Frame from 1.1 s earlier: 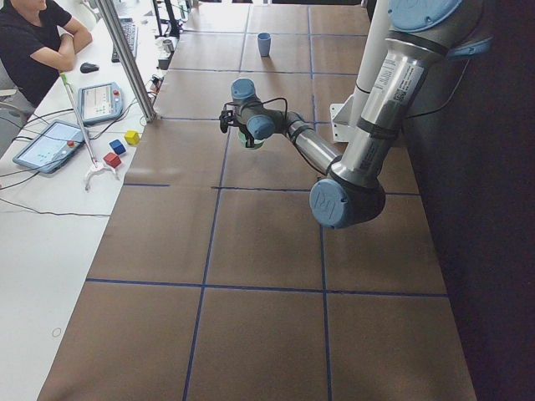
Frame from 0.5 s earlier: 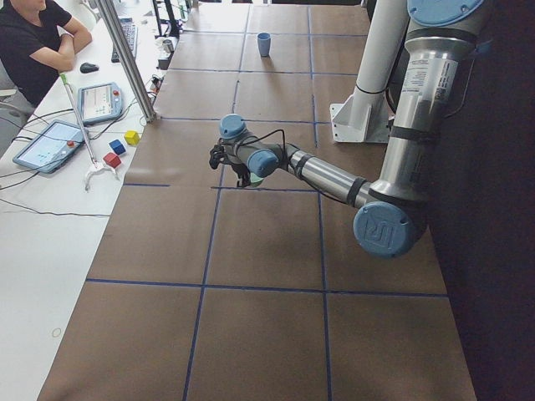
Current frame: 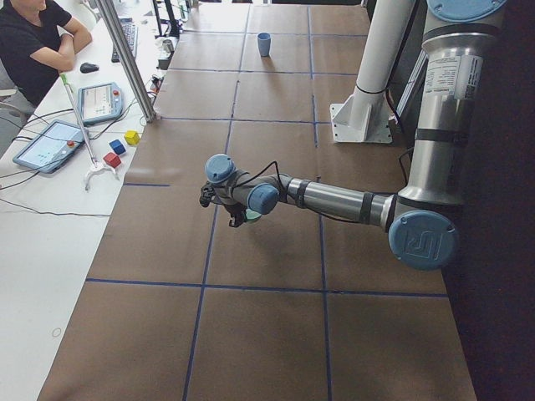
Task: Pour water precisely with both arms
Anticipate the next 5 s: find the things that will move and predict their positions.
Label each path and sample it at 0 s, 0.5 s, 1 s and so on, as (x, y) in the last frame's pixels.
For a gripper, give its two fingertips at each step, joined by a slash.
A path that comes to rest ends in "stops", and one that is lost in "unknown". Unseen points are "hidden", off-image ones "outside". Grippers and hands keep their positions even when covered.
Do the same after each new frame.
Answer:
light green bowl: (248, 212) (249, 220) (249, 227) (249, 233) (249, 233) (249, 233) (249, 233) hidden hidden hidden hidden
robot's left gripper: (245, 219)/(245, 219) (246, 233)/(246, 232) (246, 241)/(246, 239) (244, 249)/(248, 233) (229, 235)/(236, 211) (214, 252)/(223, 225) (228, 274)/(235, 244) (241, 281)/(246, 251) (256, 281)/(260, 251) (265, 283)/(269, 252) (267, 283)/(270, 253)
robot's right gripper: outside outside outside outside outside (270, 1)/outside stops

